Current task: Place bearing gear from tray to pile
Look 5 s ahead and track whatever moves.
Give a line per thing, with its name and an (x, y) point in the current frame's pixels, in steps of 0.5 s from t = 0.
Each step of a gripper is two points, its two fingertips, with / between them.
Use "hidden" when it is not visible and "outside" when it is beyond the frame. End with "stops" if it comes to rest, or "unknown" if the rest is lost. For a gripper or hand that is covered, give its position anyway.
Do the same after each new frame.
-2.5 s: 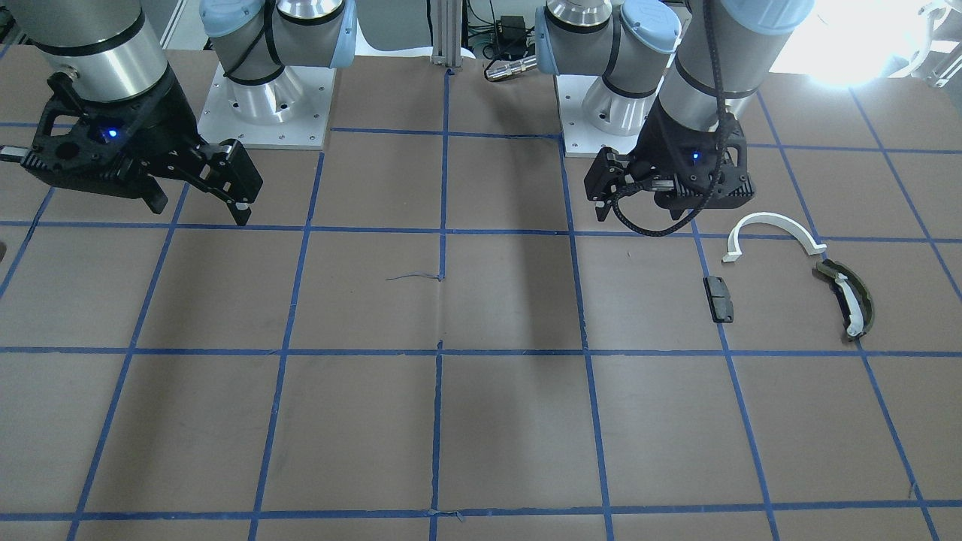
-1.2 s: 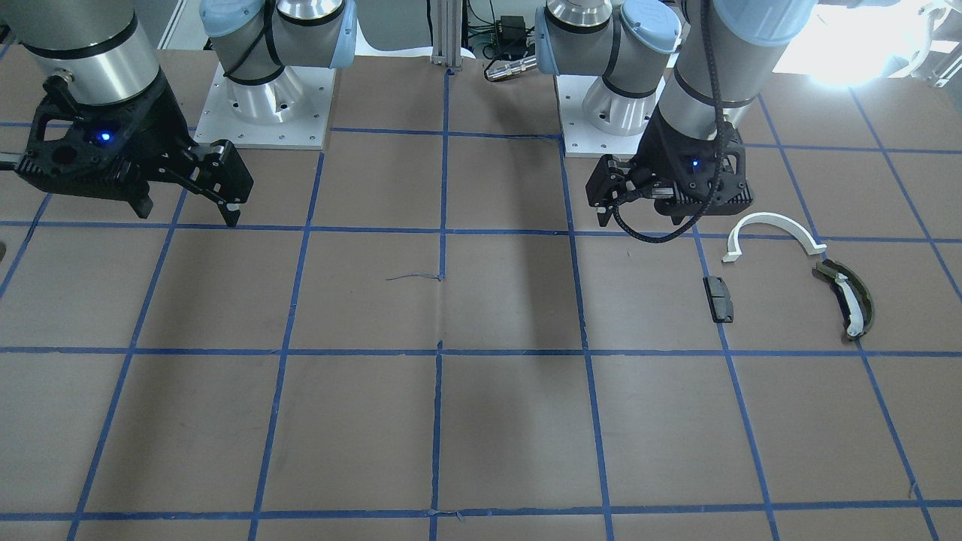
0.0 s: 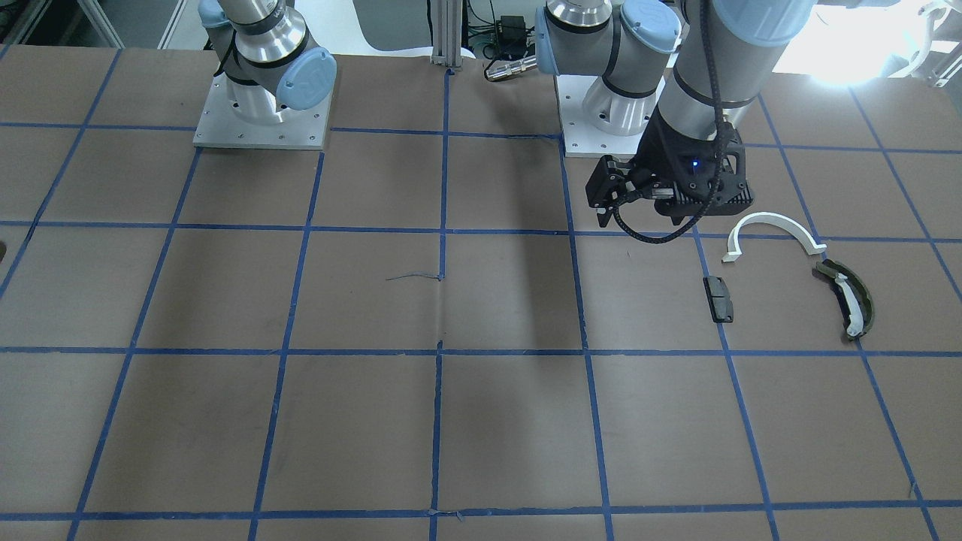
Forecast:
robot's right gripper: outside outside outside outside outside outside outside outside (20, 226)/(2, 227) (213, 233)/(195, 230) (385, 283)/(370, 280)

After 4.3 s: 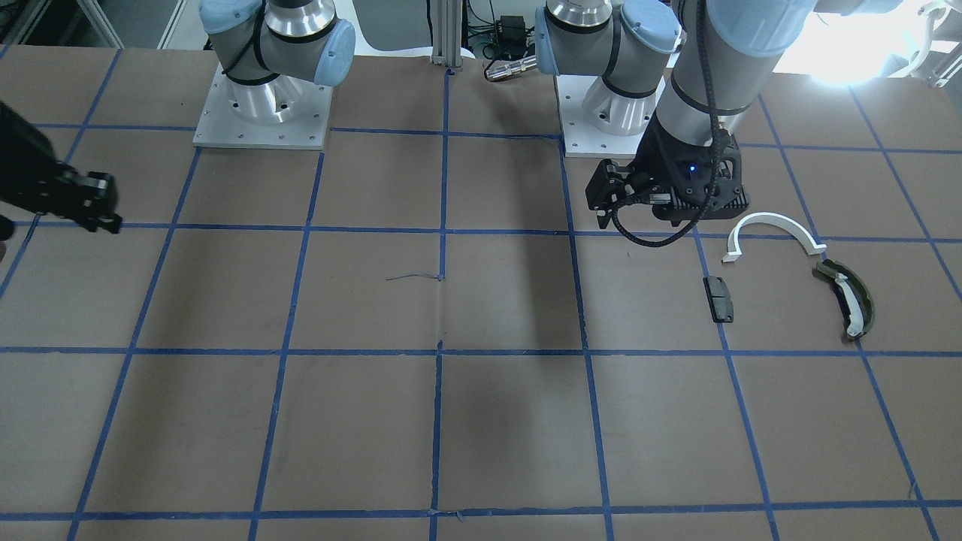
robot's left gripper: (668, 222)/(603, 225) (667, 227)/(603, 229) (674, 248)/(612, 252) (661, 267)/(600, 270) (610, 284)/(548, 286) (539, 287)/(481, 292) (482, 298)/(427, 302) (454, 317)/(410, 318) (463, 327)/(421, 324) (455, 323)/(430, 321) (454, 321)/(444, 321)
robot's right gripper: (114, 224)/(97, 223) (318, 261)/(302, 257) (427, 297)/(413, 295) (442, 303)/(423, 301) (436, 295)/(379, 290) (336, 265)/(271, 261) (168, 250)/(91, 251) (2, 243)/outside outside outside outside

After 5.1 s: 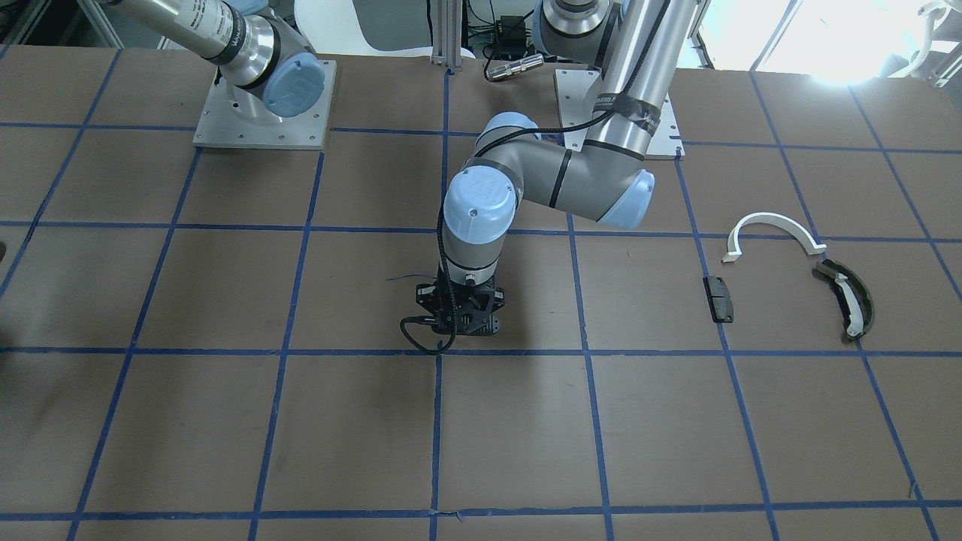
robot's left gripper: (462, 322)/(453, 322) (584, 325)/(573, 325) (751, 321)/(740, 321) (800, 323)/(791, 323) (798, 324)/(789, 324) (792, 317)/(781, 316) (805, 318)/(763, 316) (779, 335)/(726, 328) (731, 348)/(675, 335) (682, 346)/(628, 331) (665, 342)/(612, 328)
robot's right gripper: outside outside outside outside outside outside outside outside (166, 253)/(146, 260) (345, 283)/(328, 286) (436, 319)/(422, 321)

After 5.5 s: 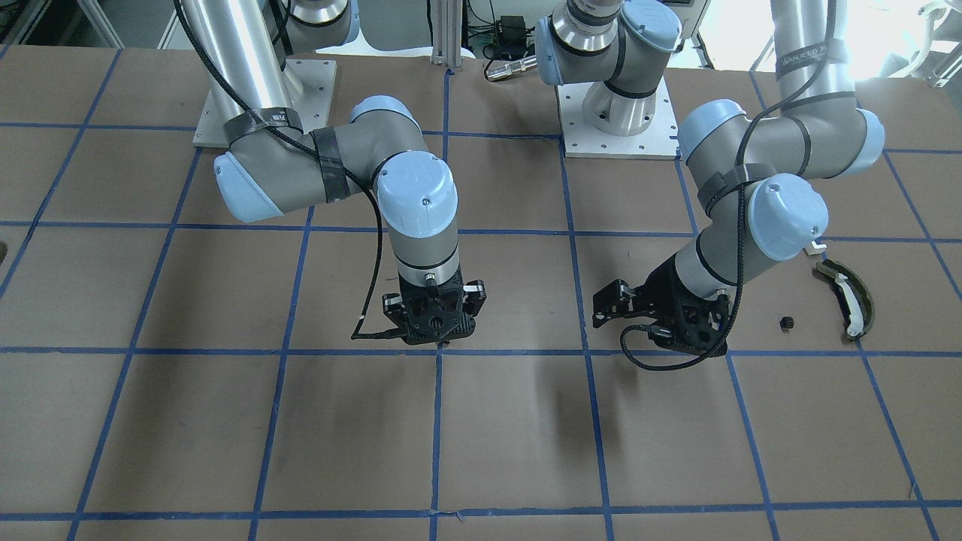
robot's left gripper: (646, 334)/(596, 323) (591, 322)/(540, 315) (525, 311)/(473, 314) (478, 303)/(435, 328) (455, 300)/(419, 334) (457, 306)/(421, 340) (461, 313)/(429, 345) (453, 327)/(432, 348) (449, 338)/(441, 346) (483, 336)/(475, 341) (610, 331)/(600, 333)
robot's right gripper: (450, 322)/(428, 325) (439, 308)/(379, 318) (343, 263)/(274, 264) (306, 209)/(230, 207) (288, 184)/(210, 179) (289, 193)/(212, 185) (286, 198)/(208, 192) (285, 203)/(204, 202) stops

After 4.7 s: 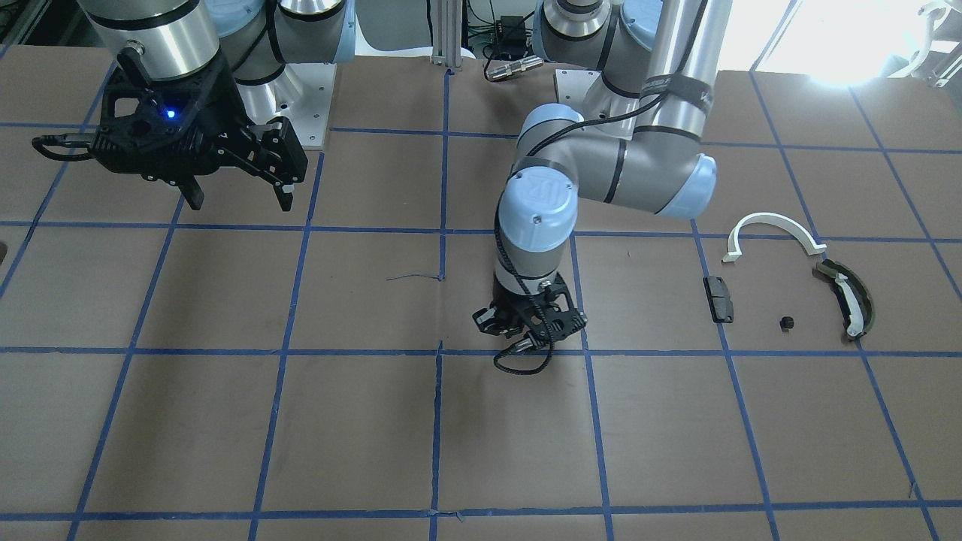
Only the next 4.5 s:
robot's left gripper: (514, 330)/(505, 334) (667, 332)/(657, 333) (734, 333)/(725, 332) (763, 334)/(754, 333) (773, 328)/(764, 327) (790, 327)/(759, 325) (821, 328)/(763, 324) (771, 311)/(702, 313) (706, 252)/(633, 256) (689, 237)/(617, 242)

